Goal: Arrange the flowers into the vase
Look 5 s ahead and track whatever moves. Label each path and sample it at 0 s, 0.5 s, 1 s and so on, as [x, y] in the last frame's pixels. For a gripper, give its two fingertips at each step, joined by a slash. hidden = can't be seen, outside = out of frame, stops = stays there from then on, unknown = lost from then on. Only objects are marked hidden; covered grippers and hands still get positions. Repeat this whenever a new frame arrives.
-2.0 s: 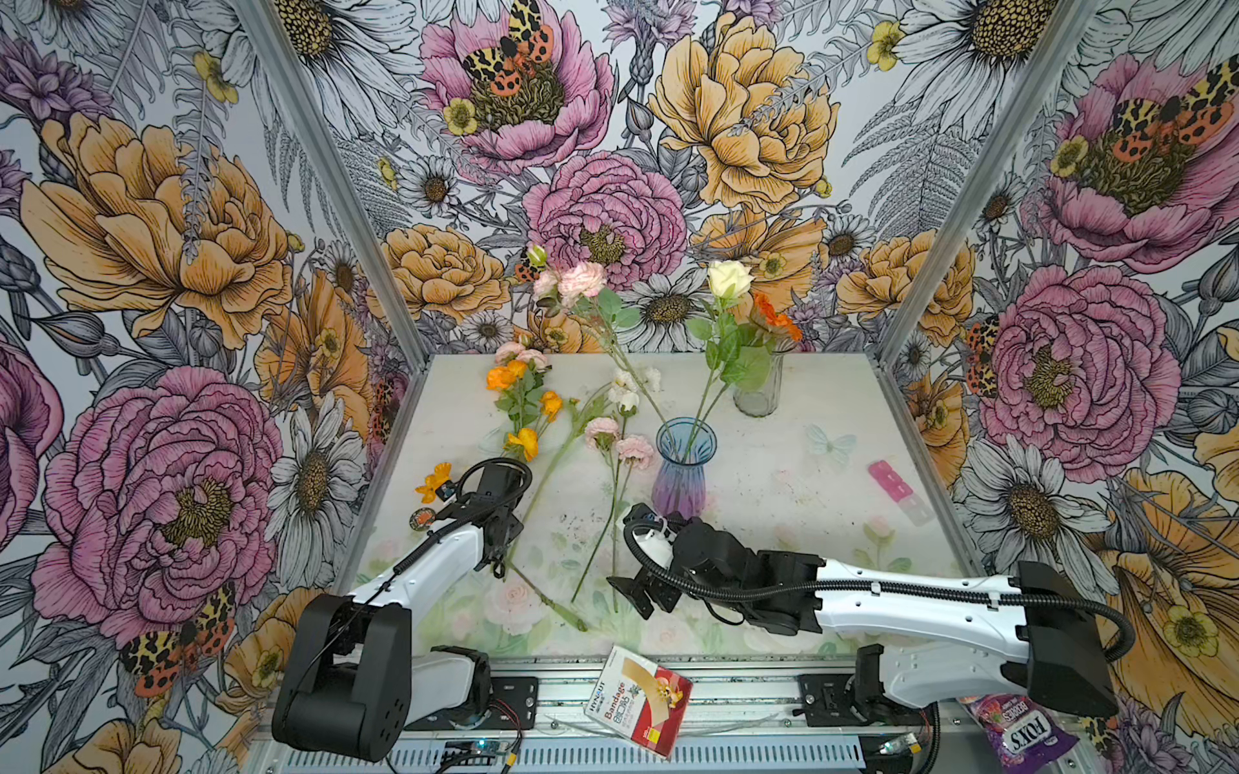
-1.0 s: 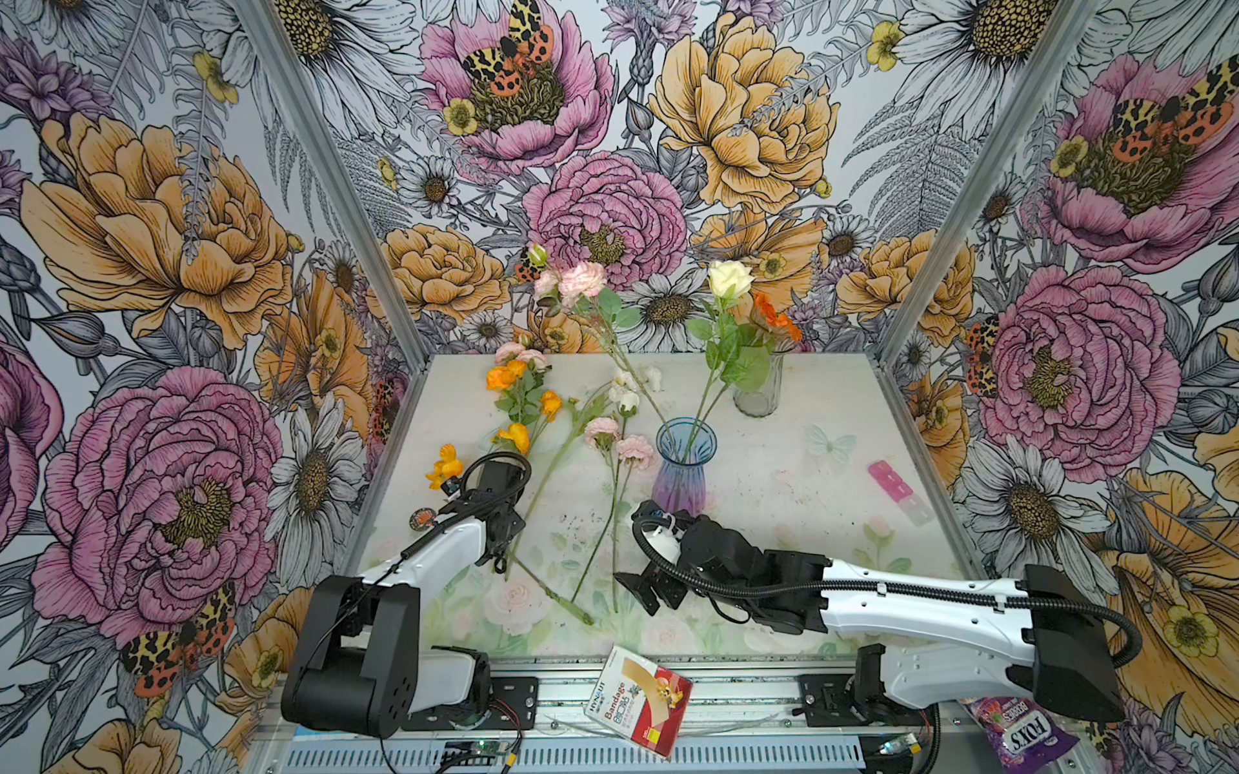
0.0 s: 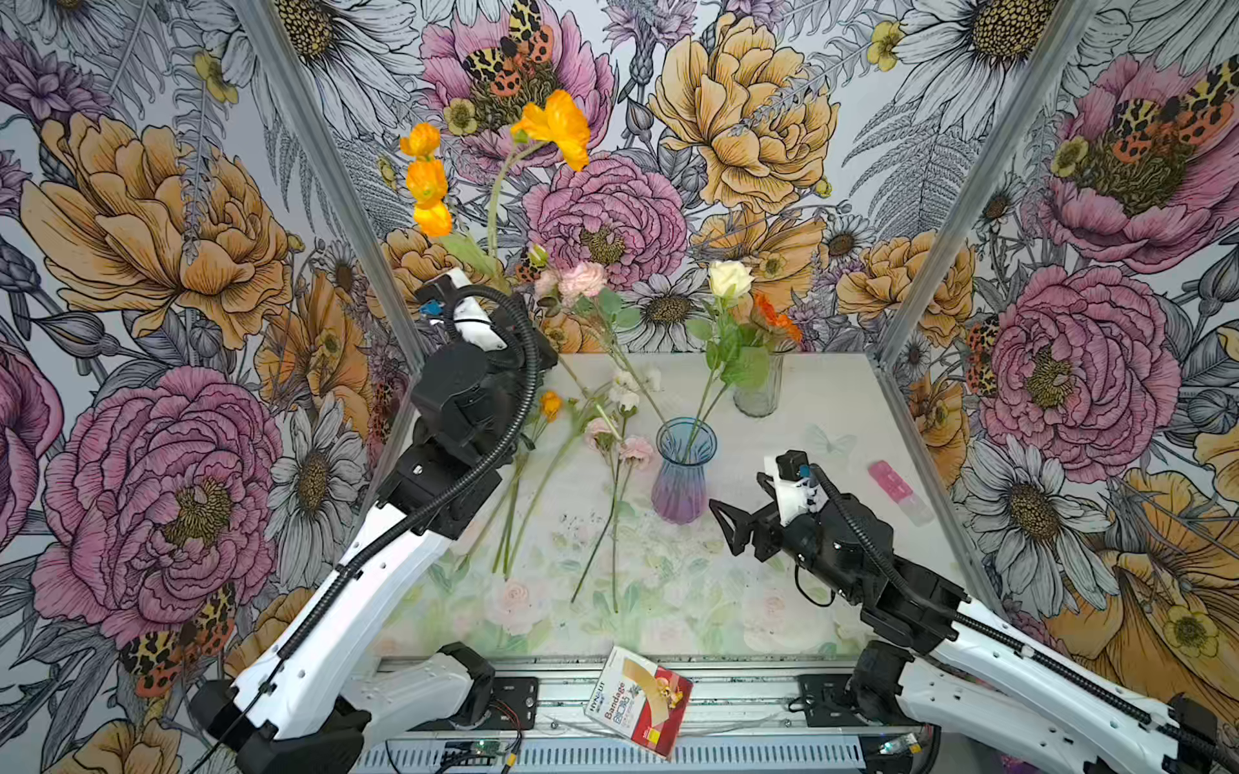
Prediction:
branching orange poppy stem: [503, 261] [685, 275] [723, 335] [718, 363] [680, 388] [641, 412] [623, 430] [623, 430] [616, 406] [640, 402] [662, 397]
robot's left gripper: [520, 298]/[522, 297] [649, 303]/[651, 303] [685, 360]/[687, 360] [686, 388]/[688, 388] [670, 400]/[697, 407] [608, 413]/[649, 423] [607, 459]/[649, 486] [582, 467]/[628, 494] [555, 479]/[592, 479] [594, 492]/[624, 489] [606, 502]/[634, 501]
robot's right gripper: [710, 504]/[755, 478] [717, 517]/[760, 489] [712, 519]/[754, 492] [709, 521]/[752, 495] [704, 525]/[746, 498] [701, 521]/[742, 494] stops

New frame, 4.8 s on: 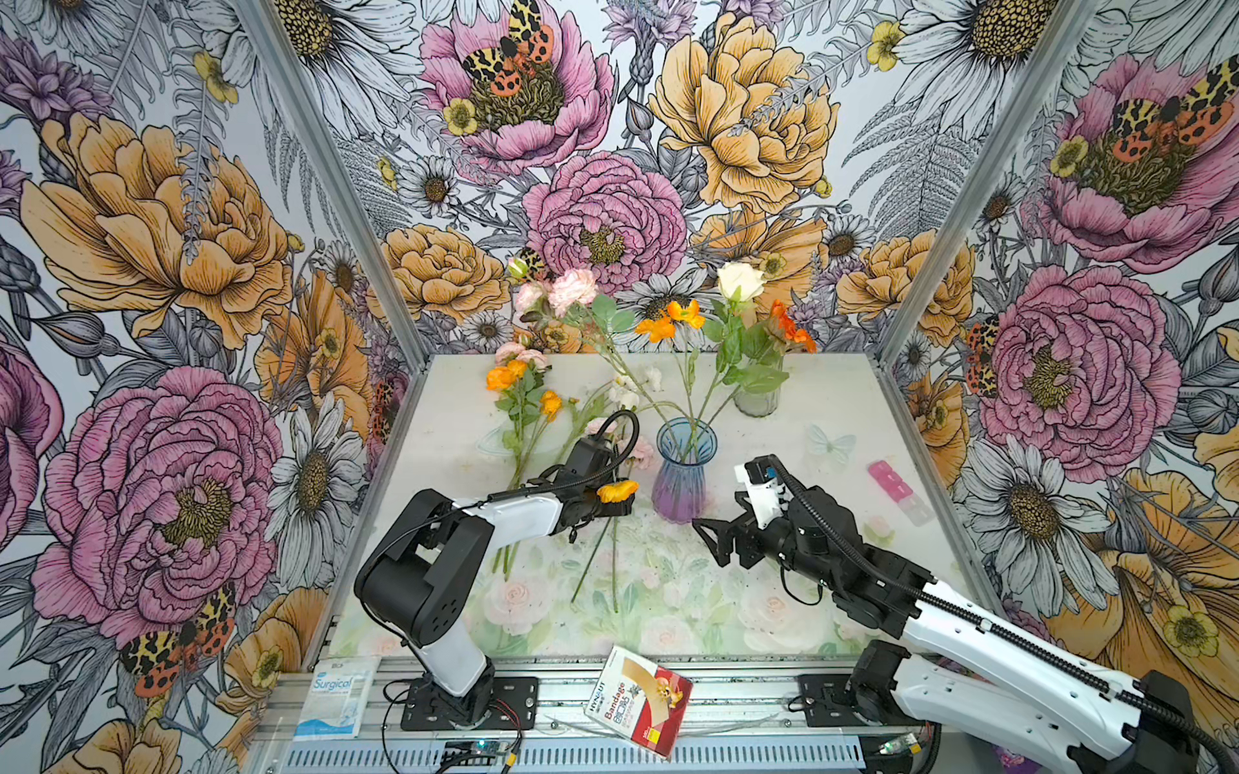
branching orange poppy stem: [658, 397] [670, 399] [666, 399] [634, 402] [624, 402] stops
pink two-bloom flower stem: [618, 493] [618, 493] [612, 486] [559, 464] [522, 447] [430, 383] [611, 390] [637, 379] [638, 375] [645, 366] [688, 341]
dark orange gerbera: [755, 370] [772, 375] [778, 379] [787, 400] stops
robot's left gripper: [606, 499]/[634, 497] [608, 507]/[631, 507] [612, 497]/[616, 497] [559, 485]/[564, 484] [536, 469]/[540, 468] [443, 438]/[448, 436] [619, 454]/[622, 458] [632, 451]/[635, 456] [632, 439]/[636, 443] [631, 435]/[634, 439] [610, 422]/[643, 454]
robot's right gripper: [694, 522]/[734, 497] [694, 521]/[735, 496] [693, 522]/[734, 497] [686, 520]/[726, 496] [667, 503]/[705, 477] [640, 505]/[670, 471] [605, 485]/[629, 448] [611, 484]/[634, 445] [607, 489]/[626, 451] [605, 475]/[612, 457] [611, 462]/[613, 459]

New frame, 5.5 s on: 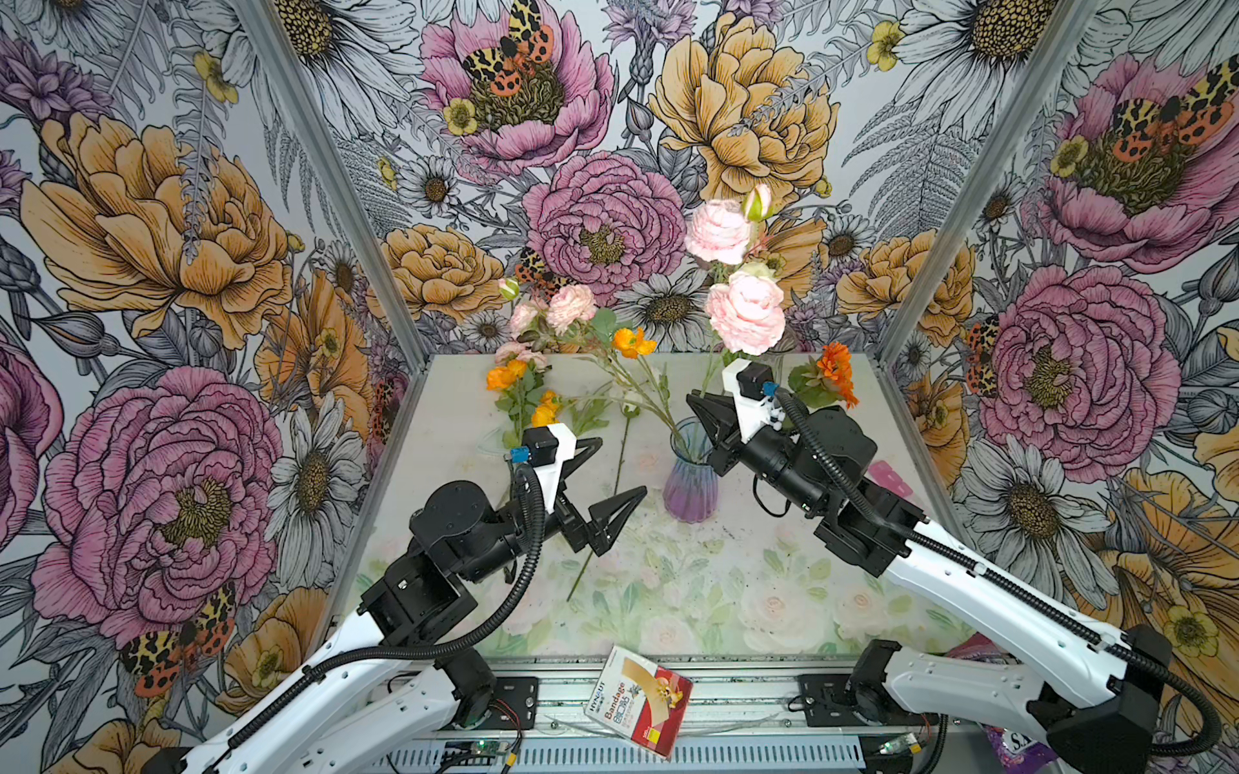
pink two-bloom flower stem: [728, 317] [714, 339] [681, 387] [674, 391] [674, 391] [674, 391] [674, 391] [669, 387] [661, 390] [655, 394] [665, 356]
blue-purple glass vase: [693, 470] [693, 470] [693, 470] [693, 470] [693, 470] [693, 470] [693, 470] [692, 468] [691, 466] [693, 468] [692, 431]
pale pink rose spray with bud: [594, 356] [594, 356] [594, 356] [591, 360] [592, 358] [592, 358] [592, 358] [591, 353] [582, 359] [564, 389] [585, 333]
cream rose with leaves: [734, 352] [734, 352] [734, 352] [734, 352] [734, 352] [734, 352] [734, 352] [727, 349] [715, 348] [692, 350] [701, 312]
dark orange gerbera: [788, 402] [788, 402] [788, 397] [788, 402] [788, 402] [788, 402] [788, 402] [780, 390] [770, 382] [771, 391] [780, 374]
robot's left gripper: [603, 442]/[644, 489] [602, 455]/[643, 501] [595, 457]/[637, 502] [597, 457]/[638, 501] [606, 461]/[648, 503] stops
robot's right gripper: [690, 395]/[693, 393] [694, 392]/[697, 391] [680, 413]/[698, 405] [679, 433]/[721, 412] [691, 482]/[736, 456] [679, 486]/[724, 460] [672, 468]/[718, 446] [666, 448]/[711, 429] [670, 449]/[705, 433] [672, 453]/[705, 437] [677, 417]/[710, 404]

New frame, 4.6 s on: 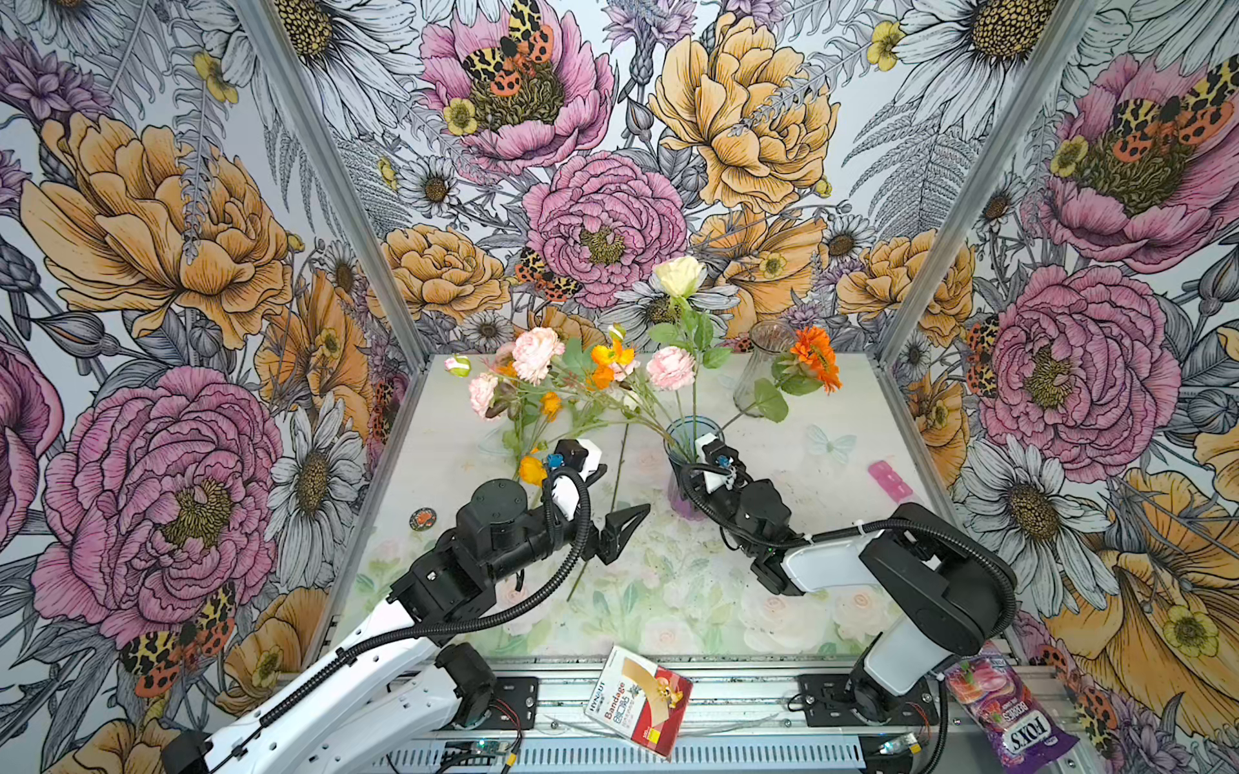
branching orange poppy stem: [608, 414] [618, 360] [627, 304] [614, 306] stops
pink two-bloom flower stem: [654, 395] [668, 346] [674, 292] [662, 298] stops
blue-purple glass vase: [693, 468] [691, 422] [689, 370] [678, 375] stops
pale pink rose spray with bud: [561, 395] [591, 317] [606, 259] [602, 263] stops
cream rose with leaves: [687, 350] [705, 302] [724, 257] [709, 267] stops
dark orange gerbera: [772, 393] [782, 370] [778, 313] [743, 285] stops
robot's left gripper: [607, 469]/[648, 507] [607, 470]/[648, 508] [600, 467]/[643, 502] [590, 465]/[635, 498] [595, 467]/[639, 499] [595, 467]/[639, 499] [599, 465]/[643, 496] [601, 462]/[645, 495] [600, 461]/[644, 494] [587, 458]/[632, 495] [633, 392]/[670, 434]
robot's right gripper: [673, 453]/[705, 437] [675, 401]/[708, 390] [672, 347]/[701, 338] [663, 351]/[690, 342] [663, 348]/[694, 337] [660, 344]/[696, 331] [660, 346]/[699, 332] [664, 357]/[702, 343] [674, 372]/[712, 358] [691, 403]/[732, 387] [746, 405]/[795, 400]

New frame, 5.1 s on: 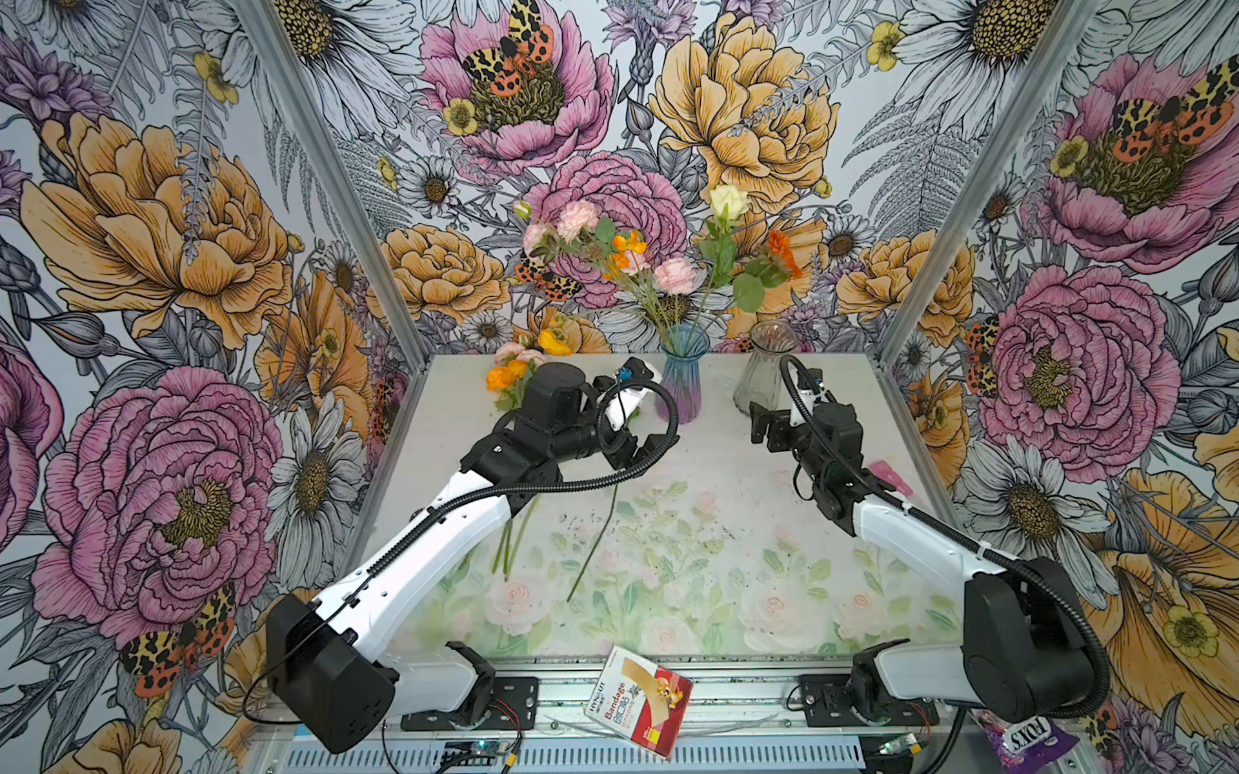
clear ribbed glass vase: [763, 372] [763, 372] [763, 372] [763, 372] [761, 375] [746, 401] [718, 435] [675, 476] [671, 492] stops
robot's left gripper: [641, 395]/[676, 438] [641, 404]/[672, 446] [636, 397]/[667, 439] [634, 398]/[665, 439] [634, 399]/[665, 439] [640, 403]/[671, 446] [612, 455]/[654, 482] [564, 489]/[608, 496] [558, 496]/[600, 498] [555, 497]/[597, 497] [537, 474]/[574, 468]
robot's right gripper: [752, 404]/[801, 400] [756, 385]/[800, 383] [749, 355]/[792, 350] [748, 341]/[788, 336] [751, 351]/[779, 346] [751, 376]/[781, 369] [704, 424]/[731, 406] [655, 474]/[679, 449] [653, 488]/[677, 464] [655, 487]/[686, 458] [660, 489]/[699, 455]

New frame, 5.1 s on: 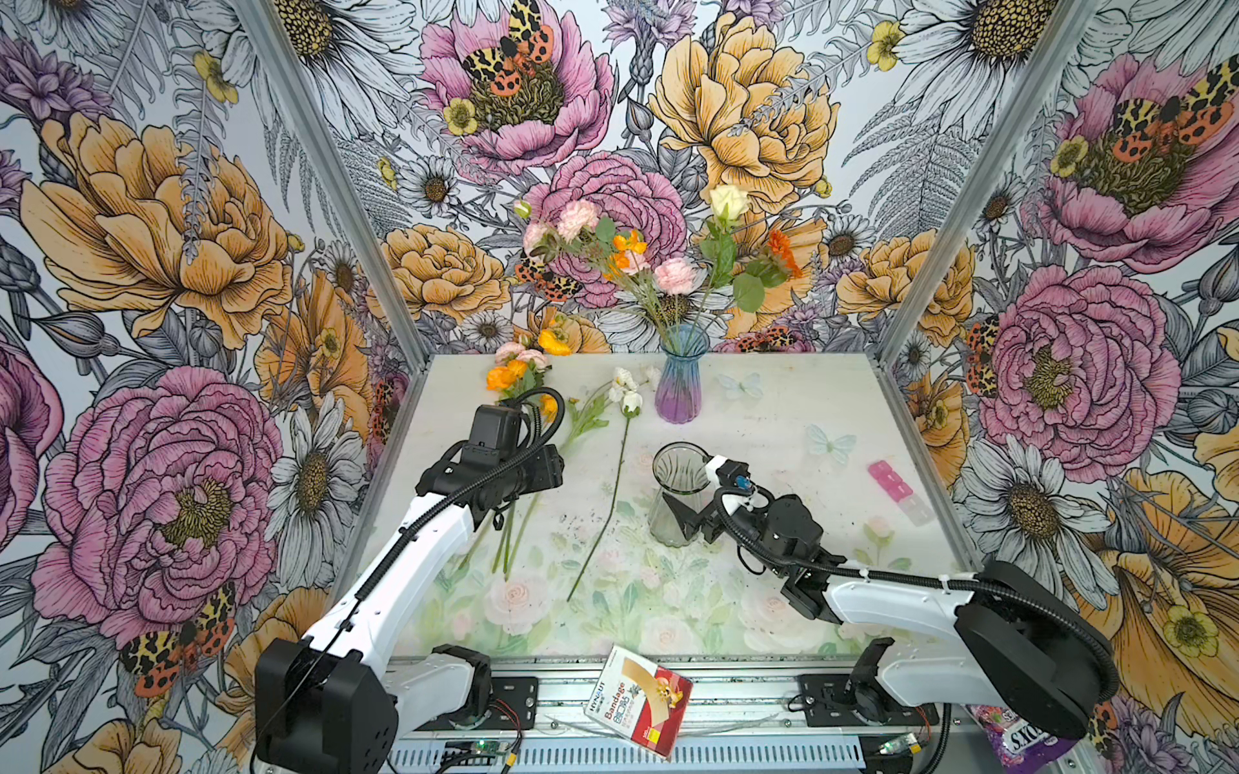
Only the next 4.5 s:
slender orange poppy stem: [513, 461] [513, 461] [513, 461] [514, 461] [514, 458] [509, 446] [496, 423] [542, 355] [673, 264] [730, 330]
robot's left gripper: [528, 471]/[562, 464] [505, 481]/[528, 477] [503, 481]/[524, 478] [504, 485]/[523, 483] [517, 485]/[523, 485] [518, 474]/[522, 474] [496, 433]/[500, 433] [516, 408]/[520, 408] [682, 358]/[686, 360] [700, 403]/[703, 406]
robot's right gripper: [664, 494]/[704, 459] [694, 527]/[733, 499] [665, 581]/[696, 545] [657, 587]/[690, 549] [657, 585]/[690, 547] [651, 585]/[684, 546] [646, 560]/[681, 520] [666, 528]/[703, 491] [707, 506]/[748, 474] [709, 506]/[750, 474]

